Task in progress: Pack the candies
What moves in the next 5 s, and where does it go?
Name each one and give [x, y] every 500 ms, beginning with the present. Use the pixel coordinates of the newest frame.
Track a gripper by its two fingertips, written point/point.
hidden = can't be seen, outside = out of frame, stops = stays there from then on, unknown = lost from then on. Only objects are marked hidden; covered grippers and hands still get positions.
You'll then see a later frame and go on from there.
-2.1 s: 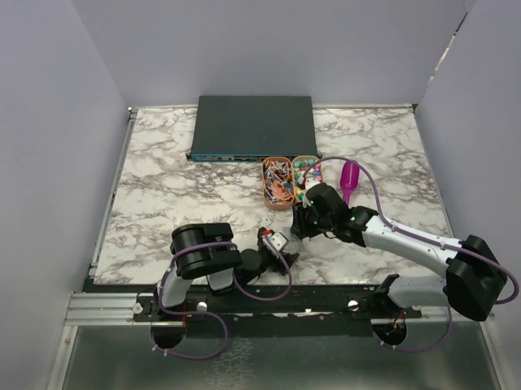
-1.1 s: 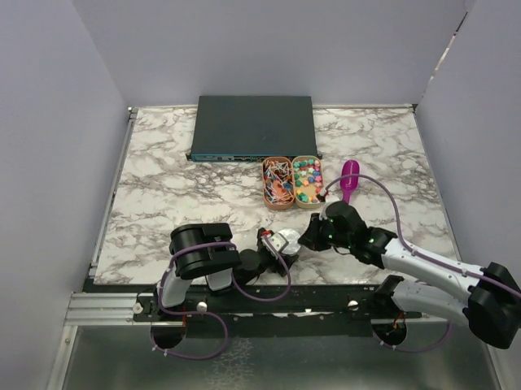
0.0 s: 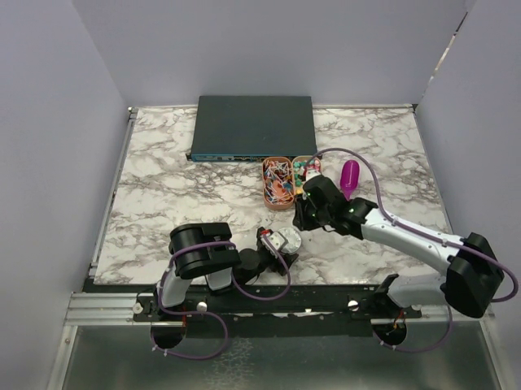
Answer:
robot's right gripper: [294, 223]/[298, 221] [288, 227]/[292, 225] [290, 229]/[293, 228] [298, 245]/[301, 244] [304, 232]/[309, 231] [295, 222]/[299, 221] [290, 224]/[295, 222] [287, 227]/[290, 225] [294, 231]/[296, 231] [301, 259]/[302, 259] [300, 230]/[304, 229]

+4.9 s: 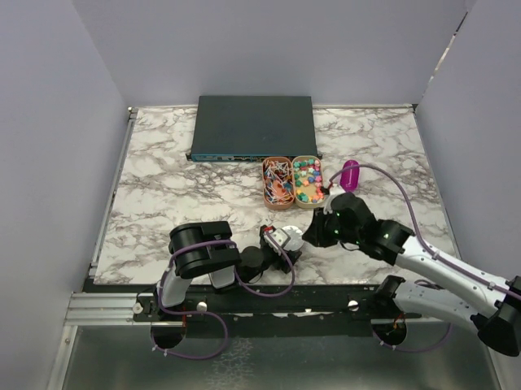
robot's left gripper: [284, 235]/[300, 251] [284, 235]/[300, 251] [284, 235]/[300, 251] [285, 236]/[302, 253] [287, 239]/[303, 256] [286, 239]/[302, 257] [284, 233]/[301, 249] [283, 232]/[301, 248] [276, 234]/[297, 251] [265, 239]/[287, 255] [250, 209]/[278, 219]
robot's right gripper: [303, 237]/[306, 236] [295, 222]/[298, 220] [289, 224]/[292, 222] [293, 228]/[294, 227] [301, 237]/[302, 237] [303, 248]/[304, 248] [305, 274]/[306, 273] [310, 255]/[318, 254] [309, 245]/[327, 243] [311, 226]/[338, 225] [316, 209]/[345, 207]

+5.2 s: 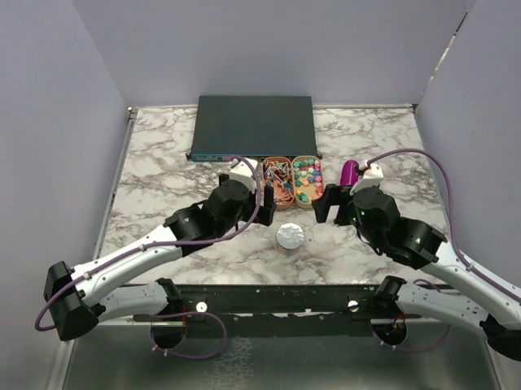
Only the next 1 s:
robot's left gripper: [245, 195]/[274, 204] [200, 168]/[230, 169] [188, 177]/[218, 180]
robot's right gripper: [314, 201]/[343, 199] [337, 175]/[364, 180] [348, 180]/[376, 178]

